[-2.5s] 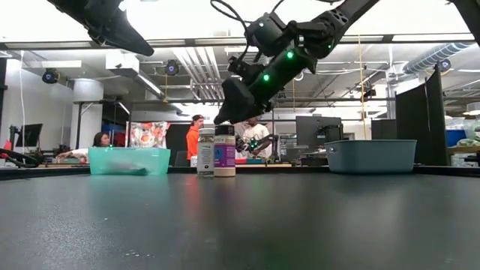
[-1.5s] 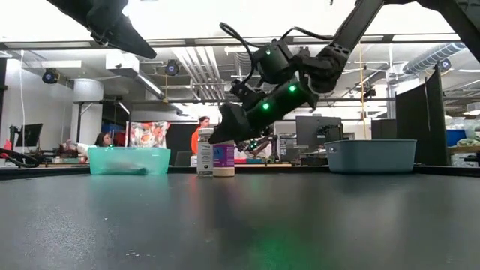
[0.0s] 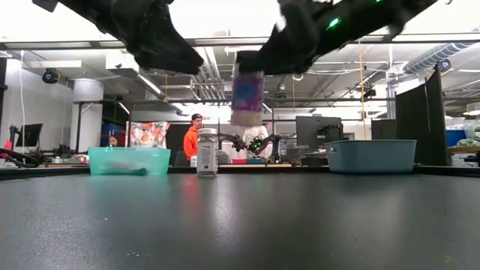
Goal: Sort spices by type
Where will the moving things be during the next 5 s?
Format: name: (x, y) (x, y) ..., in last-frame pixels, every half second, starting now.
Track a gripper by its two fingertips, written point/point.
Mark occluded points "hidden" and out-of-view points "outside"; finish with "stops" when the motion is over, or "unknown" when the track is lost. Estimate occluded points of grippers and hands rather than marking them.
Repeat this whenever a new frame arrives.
garlic powder bottle with purple label: (248, 89) (258, 59) (257, 42) (255, 37) (249, 29) (243, 21) (253, 20) (285, 29) (285, 32) (286, 32) (277, 40)
left gripper: (203, 62)/(198, 72) (245, 67)/(233, 83) (270, 68)/(251, 85) (277, 62)/(257, 79) (273, 49)/(254, 68) (269, 36)/(250, 57) (258, 22)/(243, 39) (239, 6)/(229, 11) outside outside outside
right gripper: (239, 68)/(247, 70) (253, 33)/(262, 42) (255, 8)/(265, 23) (254, 3)/(265, 21) (250, 4)/(263, 22) (246, 5)/(261, 24) (251, 11)/(265, 27) (269, 24)/(278, 34) (268, 32)/(278, 39) stops

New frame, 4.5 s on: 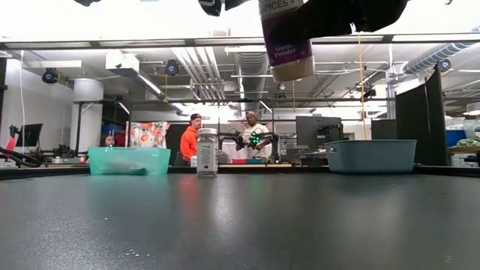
garlic powder bottle with purple label: (286, 32) (277, 40) (226, 2) hidden hidden hidden hidden hidden hidden hidden hidden
right gripper: (269, 33)/(278, 40) (265, 32)/(276, 42) (293, 2)/(294, 16) (287, 27)/(291, 38) (285, 37)/(290, 47) (285, 38)/(292, 49) (284, 35)/(290, 49) (282, 34)/(289, 49) (282, 34)/(289, 49) stops

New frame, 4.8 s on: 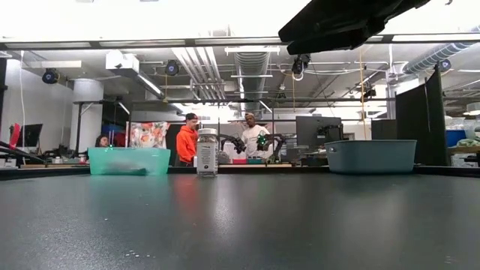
right gripper: (279, 35)/(288, 50) (281, 40)/(290, 56) (293, 31)/(299, 42) (304, 21)/(308, 28) (307, 19)/(309, 23) (271, 9)/(293, 42) (263, 1)/(285, 35) (260, 3)/(282, 37) (257, 5)/(279, 39) (255, 10)/(279, 42) (256, 11)/(280, 43)

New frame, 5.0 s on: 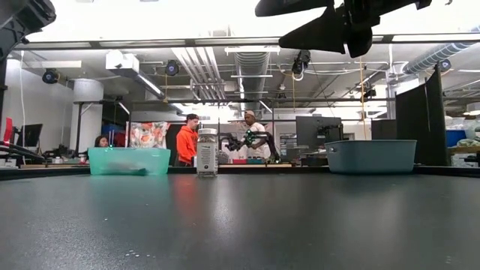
right gripper: (256, 11)/(280, 43) (254, 13)/(278, 44) (219, 10)/(248, 42) (183, 8)/(218, 40) (162, 8)/(200, 39) (163, 10)/(200, 41) (163, 13)/(200, 43) (164, 17)/(201, 46) stops

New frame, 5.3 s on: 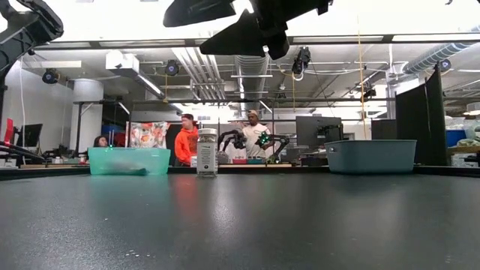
right gripper: (164, 20)/(200, 49) (165, 22)/(201, 50) (165, 22)/(201, 51) (156, 7)/(196, 38) (199, 0)/(226, 3) outside outside (243, 0)/(264, 3) stops

